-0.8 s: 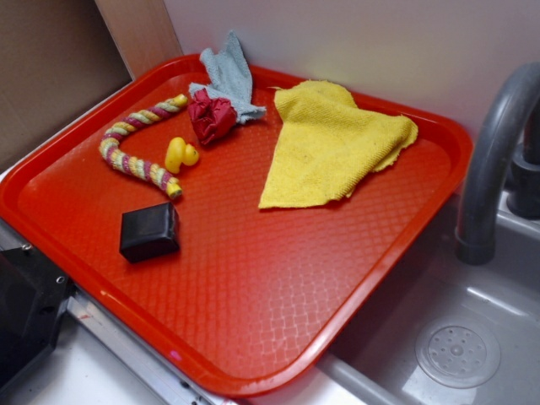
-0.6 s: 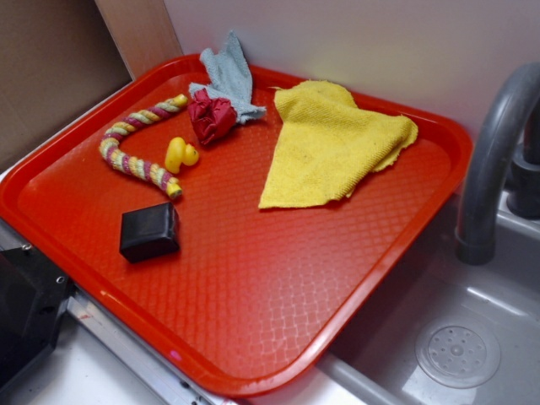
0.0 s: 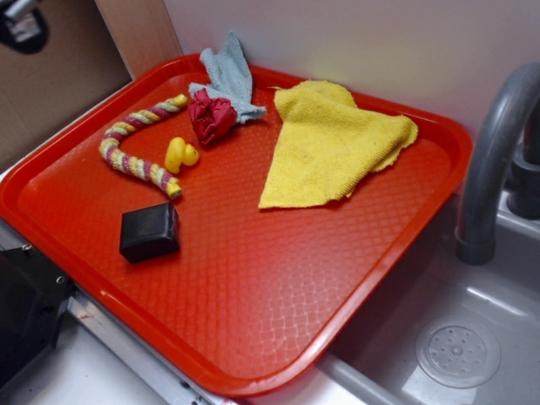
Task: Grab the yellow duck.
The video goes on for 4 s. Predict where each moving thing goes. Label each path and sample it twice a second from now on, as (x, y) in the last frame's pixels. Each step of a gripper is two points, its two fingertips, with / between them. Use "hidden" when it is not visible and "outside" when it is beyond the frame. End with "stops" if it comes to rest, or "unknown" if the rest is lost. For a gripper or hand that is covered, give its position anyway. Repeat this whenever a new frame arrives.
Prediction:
yellow rubber duck: (181, 155) (181, 155) (181, 155) (181, 155) (181, 155) (181, 157) (176, 155) (135, 71) (111, 21)
robot's right gripper: (4, 15)/(43, 30) (91, 30)/(136, 45) (145, 65)/(189, 87) (168, 97)/(207, 124) (172, 127)/(207, 158) (175, 138)/(206, 169) (178, 141)/(199, 163) (152, 74)/(179, 89) outside/(132, 3)

